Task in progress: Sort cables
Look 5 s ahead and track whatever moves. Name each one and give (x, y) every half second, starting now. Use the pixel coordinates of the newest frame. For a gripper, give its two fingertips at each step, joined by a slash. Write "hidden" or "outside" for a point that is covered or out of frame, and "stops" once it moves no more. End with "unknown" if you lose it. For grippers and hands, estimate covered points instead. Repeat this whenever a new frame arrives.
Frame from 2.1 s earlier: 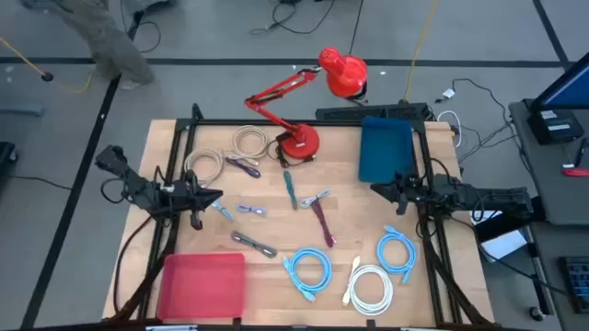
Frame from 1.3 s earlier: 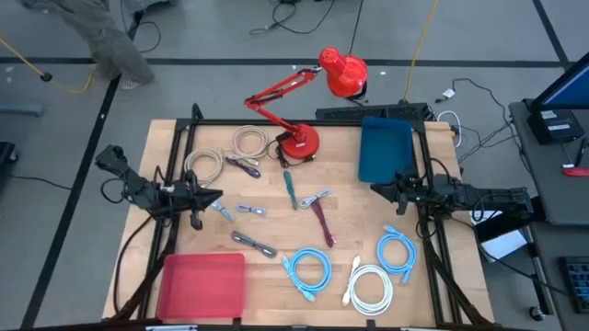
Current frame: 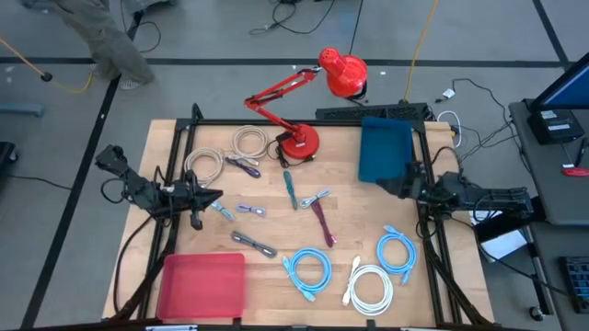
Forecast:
robot's left gripper: (223, 193)/(224, 195) (223, 193)/(224, 195) (210, 167)/(212, 168) (212, 166)/(213, 167) (177, 132)/(176, 131) (171, 128)/(171, 128) (187, 128)/(186, 129) (207, 118)/(209, 118) (260, 151)/(261, 152) (215, 155)/(216, 155) (242, 150)/(243, 149)
robot's right gripper: (375, 180)/(375, 180) (429, 142)/(429, 142) (429, 138)/(429, 138) (418, 140)/(418, 140) (405, 140)/(405, 140) (407, 139)/(407, 139) (406, 139)/(406, 139) (406, 139)/(406, 139) (406, 140)/(406, 140) (405, 146)/(405, 146) (404, 149)/(404, 149)

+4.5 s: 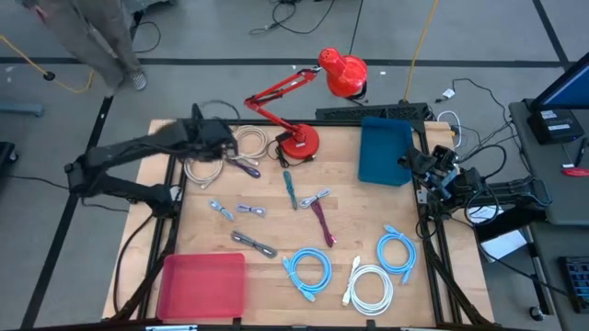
robot's left gripper: (215, 155)/(216, 155) (242, 150)/(243, 149) (234, 143)/(236, 143) (230, 145)/(232, 145) (237, 149)/(238, 149) (240, 153)/(240, 154) (261, 142)/(261, 143) (242, 157)/(242, 160) (245, 152)/(246, 160) (240, 158)/(241, 165) (247, 151)/(249, 158)

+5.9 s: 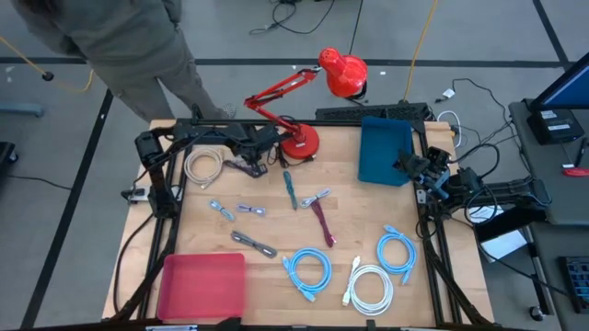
coiled white cable: (248, 144) (250, 146) (255, 147) (300, 153) (331, 164) (353, 172) (362, 177) (364, 172) (375, 153) (384, 148) (390, 146)
robot's left gripper: (252, 159)/(252, 159) (251, 157)/(251, 157) (253, 161)/(253, 161) (299, 162)/(299, 162) (332, 165)/(332, 165) (357, 173)/(357, 173) (360, 188)/(360, 188) (342, 194)/(343, 197) (304, 176)/(306, 178) (305, 187)/(306, 189) (306, 189)/(307, 191)
robot's right gripper: (397, 151)/(397, 151) (397, 151)/(397, 151) (396, 155)/(396, 155) (379, 173)/(373, 169) (376, 174)/(367, 171) (371, 170)/(363, 169) (368, 171)/(361, 171) (367, 165)/(367, 165) (363, 155)/(363, 155) (396, 148)/(397, 148) (375, 171)/(375, 171)

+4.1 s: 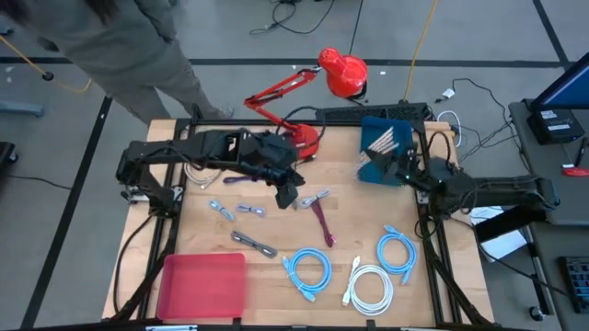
coiled white cable: (378, 149) (385, 147) (391, 144) (393, 139) (387, 147) (379, 154) stops
robot's left gripper: (303, 180)/(304, 182) (305, 187)/(306, 189) (306, 190)/(307, 192) (305, 190)/(306, 192) (305, 190)/(306, 192) (305, 188)/(306, 190) (268, 164)/(270, 166) (236, 173)/(238, 174) (236, 173)/(238, 175) (234, 175)/(237, 180) (227, 176)/(231, 183)
robot's right gripper: (365, 149)/(365, 148) (390, 156)/(390, 156) (374, 169)/(374, 169) (373, 158)/(373, 158) (375, 167)/(377, 164) (369, 167)/(376, 161) (348, 170)/(348, 164) (353, 167)/(350, 161) (345, 167)/(343, 161) (341, 168)/(340, 163) (341, 170)/(340, 164)

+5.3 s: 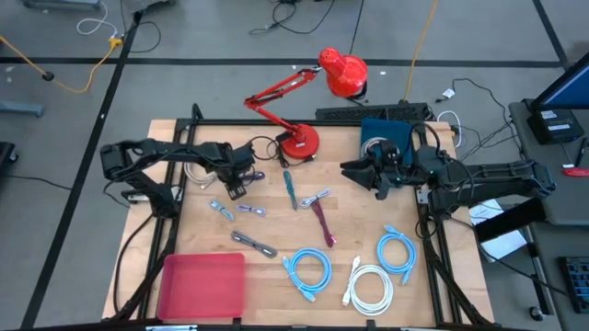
bundled dark purple cable: (245, 177) (240, 177) (228, 220) (216, 253) (209, 275) stops
robot's left gripper: (231, 179)/(235, 186) (230, 185)/(230, 186) (214, 229)/(214, 229) (205, 271)/(205, 271) (193, 273)/(193, 275) (207, 275)/(209, 280) (219, 201)/(222, 202) (222, 173)/(222, 173) (213, 172)/(213, 172) (207, 175)/(207, 175) (215, 172)/(220, 175)

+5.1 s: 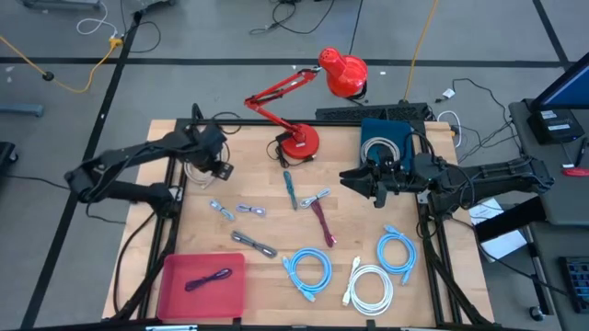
coiled white cable: (203, 166) (203, 166) (202, 170) (215, 179) (251, 187) (287, 195) (295, 185) (303, 193) (309, 198) (324, 188) (376, 157)
robot's left gripper: (213, 169)/(221, 173) (209, 168)/(220, 174) (216, 178)/(220, 180) (221, 188)/(223, 189) (261, 199)/(261, 200) (298, 222)/(298, 223) (294, 198)/(294, 199) (305, 210)/(305, 212) (314, 218)/(314, 219) (309, 218)/(309, 224) (268, 206)/(267, 217)
robot's right gripper: (340, 181)/(339, 175) (340, 183)/(339, 177) (340, 185)/(339, 179) (340, 184)/(339, 179) (319, 202)/(318, 199) (313, 200)/(310, 198) (317, 209)/(313, 206) (313, 203)/(311, 200) (312, 199)/(310, 197) (318, 190)/(317, 190) (365, 156)/(365, 156)

